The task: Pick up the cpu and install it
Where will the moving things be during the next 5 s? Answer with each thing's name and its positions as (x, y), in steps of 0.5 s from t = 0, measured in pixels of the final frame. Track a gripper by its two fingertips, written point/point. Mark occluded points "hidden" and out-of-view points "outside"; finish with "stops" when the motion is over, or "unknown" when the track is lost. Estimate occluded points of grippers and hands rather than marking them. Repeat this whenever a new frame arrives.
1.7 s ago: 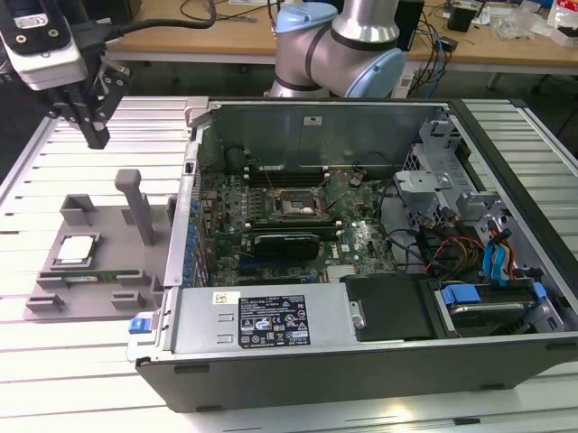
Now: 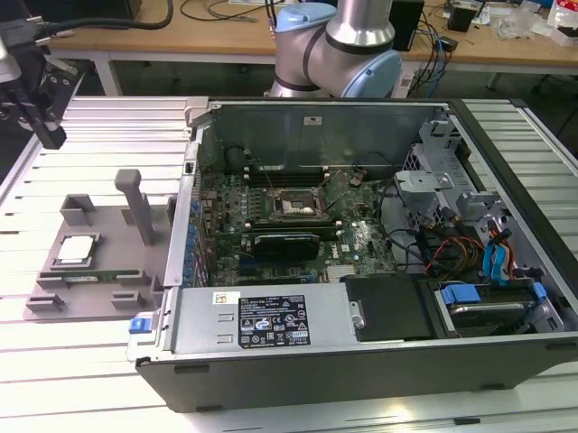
gripper: (68, 156)/(68, 156) (55, 156)/(55, 156) (51, 156)/(50, 156) (51, 156)/(50, 156) (51, 156)/(50, 156) (58, 156)/(42, 156) (73, 153)/(23, 152) (77, 152)/(14, 150) (74, 152)/(10, 152) stops

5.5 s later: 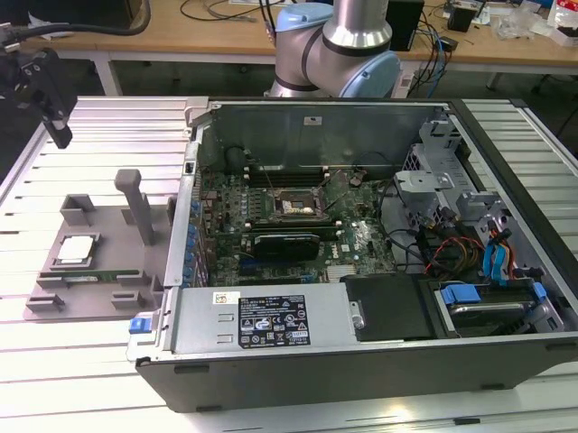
gripper: (75, 155)/(12, 156) (76, 158)/(13, 158) (77, 160)/(14, 160) (77, 162)/(15, 163) (78, 164)/(16, 164) (79, 166)/(18, 166) (80, 169)/(19, 169) (81, 173)/(21, 174) (77, 175)/(17, 176) (78, 177)/(17, 180) (81, 183)/(21, 185)

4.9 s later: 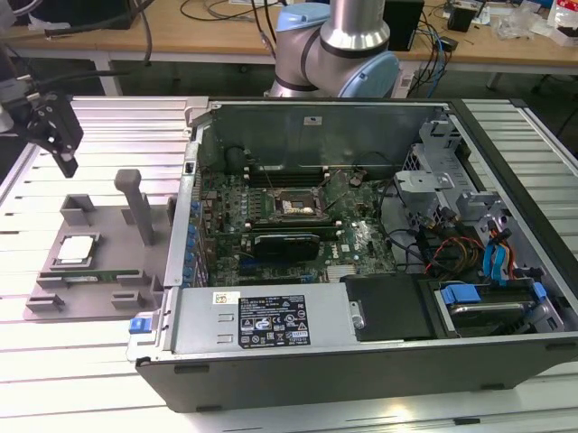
gripper: (80, 182)/(21, 184) (83, 187)/(24, 189) (85, 190)/(27, 193) (86, 193)/(29, 195) (87, 194)/(30, 197) (88, 197)/(31, 199) (89, 199)/(33, 202) stops

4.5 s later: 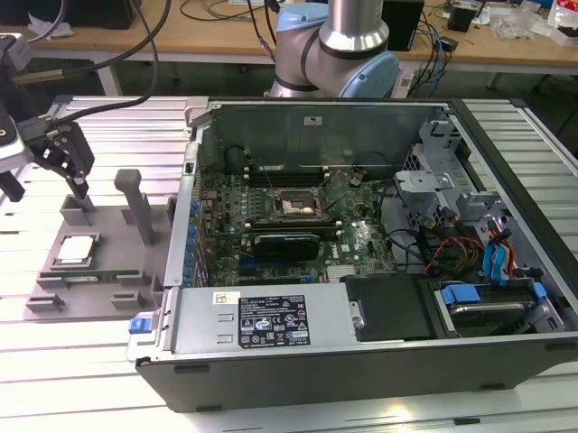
gripper: (91, 202)/(35, 204) (91, 203)/(35, 205) (92, 204)/(36, 207) (93, 206)/(37, 208) (94, 208)/(39, 211) (95, 210)/(40, 213) (93, 213)/(45, 215) (91, 215)/(49, 217) stops

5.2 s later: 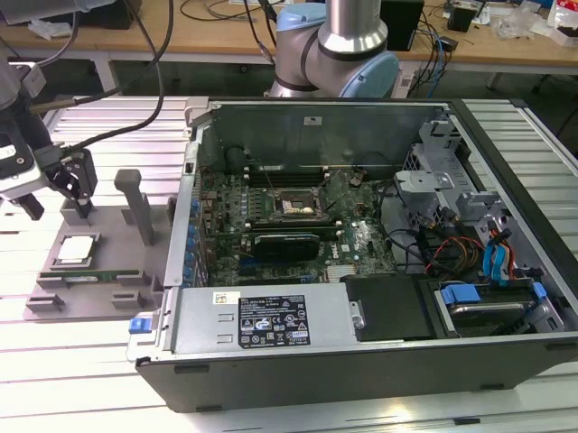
gripper: (94, 219)/(52, 221) (94, 220)/(52, 222) (93, 221)/(51, 223) (91, 222)/(50, 224) (92, 224)/(51, 227) (92, 226)/(52, 228) (94, 228)/(53, 230) (95, 231)/(55, 233) (96, 234)/(56, 236) stops

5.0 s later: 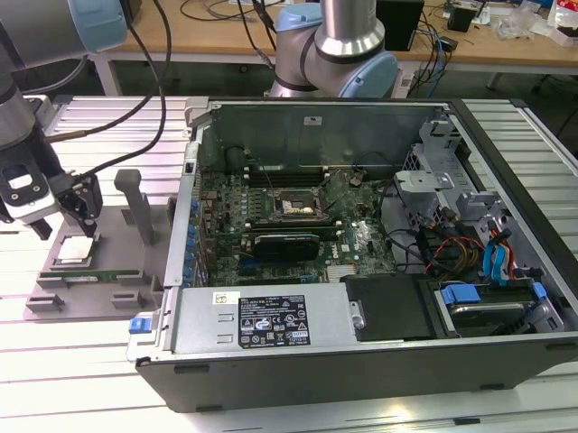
gripper: (99, 237)/(59, 239) (99, 237)/(60, 240) (100, 238)/(60, 241) (100, 239)/(61, 241) (101, 240)/(61, 242) (102, 243)/(64, 245) (104, 246)/(66, 249) (105, 248)/(68, 251) stops

